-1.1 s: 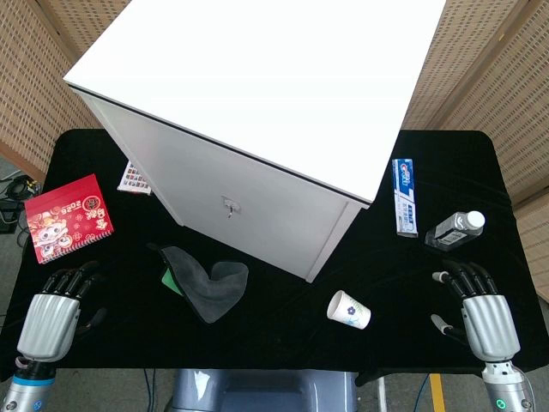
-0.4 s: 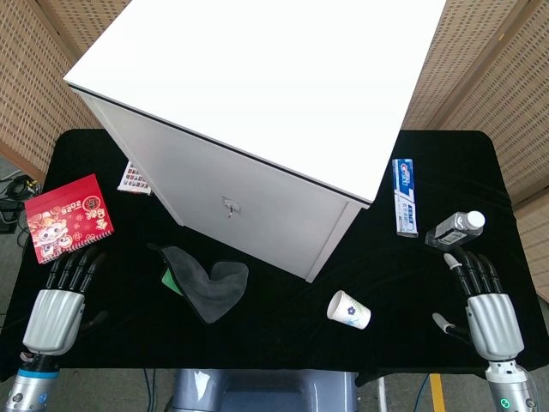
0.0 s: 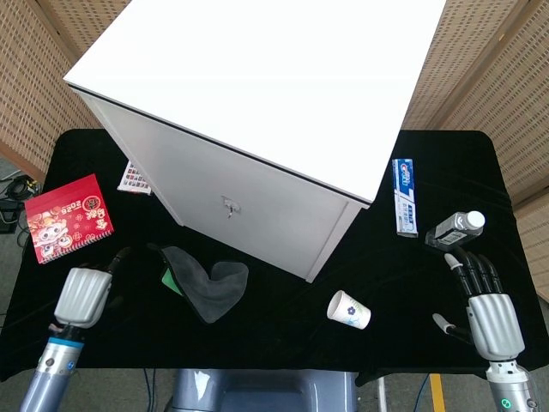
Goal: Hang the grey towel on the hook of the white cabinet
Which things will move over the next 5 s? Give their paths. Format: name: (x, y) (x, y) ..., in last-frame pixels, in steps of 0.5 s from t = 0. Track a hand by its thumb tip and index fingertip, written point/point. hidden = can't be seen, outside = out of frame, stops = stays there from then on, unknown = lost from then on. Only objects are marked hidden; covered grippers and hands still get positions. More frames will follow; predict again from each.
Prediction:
grey towel with green underside: (204, 283) (204, 283) (205, 283) (207, 282) (211, 278) (215, 278) (230, 279) (243, 283) (243, 283) (236, 277) (216, 273)
left hand: (120, 299)/(129, 249) (159, 275)/(166, 243) (176, 271)/(180, 252) (179, 262)/(182, 252) (187, 256)/(190, 248) (202, 253)/(205, 245) (222, 251)/(227, 243) (236, 255)/(239, 246) (236, 253)/(239, 245) (227, 248)/(231, 241) (207, 250)/(211, 239)
right hand: (435, 316)/(447, 255) (436, 314)/(449, 253) (439, 312)/(453, 252) (438, 312)/(453, 251) (438, 312)/(455, 252) (439, 313)/(456, 252) stops

